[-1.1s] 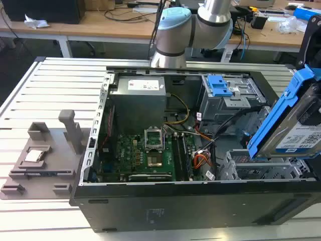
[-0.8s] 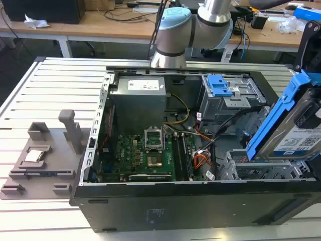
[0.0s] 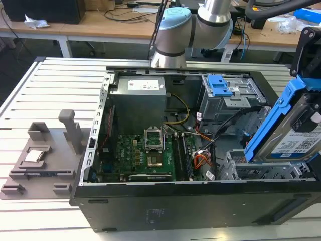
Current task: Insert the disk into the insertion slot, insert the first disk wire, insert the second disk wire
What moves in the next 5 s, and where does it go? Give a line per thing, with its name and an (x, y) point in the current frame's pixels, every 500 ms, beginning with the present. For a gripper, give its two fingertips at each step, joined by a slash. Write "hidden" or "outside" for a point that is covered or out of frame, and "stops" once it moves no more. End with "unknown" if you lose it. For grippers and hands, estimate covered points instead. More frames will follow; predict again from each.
hard disk in blue caddy: (299, 126) (295, 127) (291, 127) (287, 128) (283, 128) (281, 128) (279, 129) (276, 130) (273, 134) (270, 137) (268, 141)
gripper: (292, 111)/(302, 125) (287, 109)/(297, 122) (284, 112)/(293, 125) (280, 115)/(289, 128) (276, 116)/(284, 128) (273, 116)/(281, 128) (270, 116)/(278, 128) (268, 119)/(275, 131) (266, 123)/(272, 135) (263, 127)/(270, 138) (261, 130)/(267, 142)

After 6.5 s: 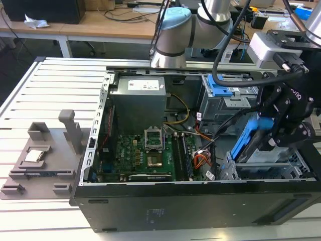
hard disk in blue caddy: (263, 148) (249, 171) stops
gripper: (259, 133)/(265, 145) (259, 131)/(266, 146) (262, 138)/(262, 139) (262, 139)/(262, 139) (267, 138)/(267, 138) (273, 137)/(273, 137) (273, 139)/(273, 139) (273, 139)/(273, 140) (273, 139)/(273, 140) (273, 139)/(274, 140) (270, 132)/(278, 146)

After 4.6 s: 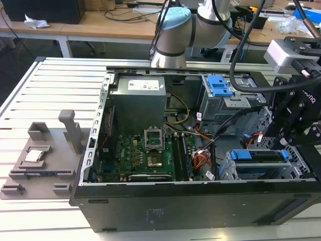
gripper: (273, 138)/(274, 141) (270, 132)/(278, 146) (269, 130)/(277, 143) (268, 126)/(275, 139) (268, 124)/(275, 137) (272, 123)/(280, 136) (275, 123)/(284, 136) (277, 124)/(285, 136) (274, 123)/(283, 135) stops

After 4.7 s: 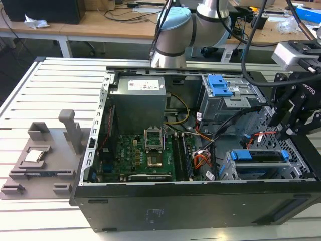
red and orange disk wire: (261, 135) (261, 135) (261, 135) (261, 135) (262, 134) (262, 134) (262, 138) (261, 141) (259, 143) (257, 145) (256, 145)
gripper: (274, 124)/(282, 135) (274, 125)/(283, 136) (275, 125)/(283, 136) (277, 129)/(280, 132) (278, 127)/(281, 131) (278, 127)/(281, 131) (279, 132)/(282, 136) (277, 138)/(280, 142) (273, 142)/(275, 146) (268, 144)/(271, 148) (268, 145)/(271, 149)

